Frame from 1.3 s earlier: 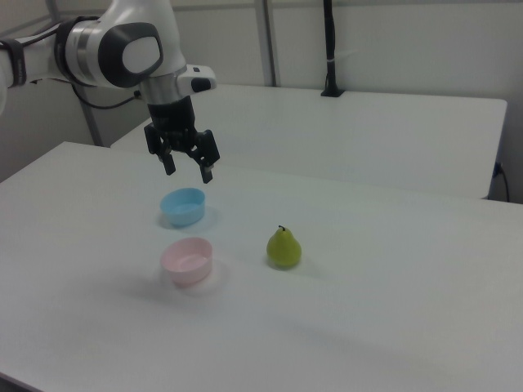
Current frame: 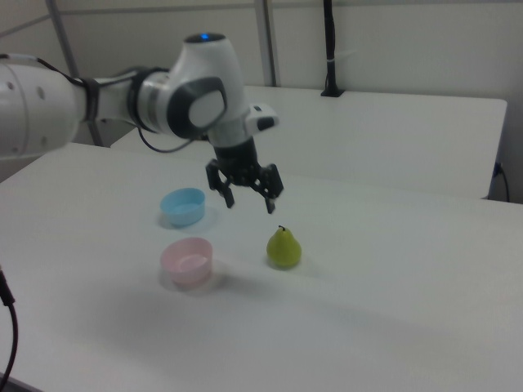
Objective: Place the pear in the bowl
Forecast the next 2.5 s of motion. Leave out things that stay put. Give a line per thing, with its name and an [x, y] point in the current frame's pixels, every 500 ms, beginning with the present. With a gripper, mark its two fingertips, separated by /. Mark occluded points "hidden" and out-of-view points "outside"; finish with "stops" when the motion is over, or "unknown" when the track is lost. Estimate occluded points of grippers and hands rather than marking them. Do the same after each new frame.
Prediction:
green pear: [284, 248] [286, 247] [285, 244] [268, 234] [234, 239] [199, 244]
gripper: [271, 210]/[234, 205] [302, 243]/[266, 240] [305, 246]/[275, 245] [277, 231]/[247, 230] [207, 233]/[178, 231] [202, 245]/[175, 243]

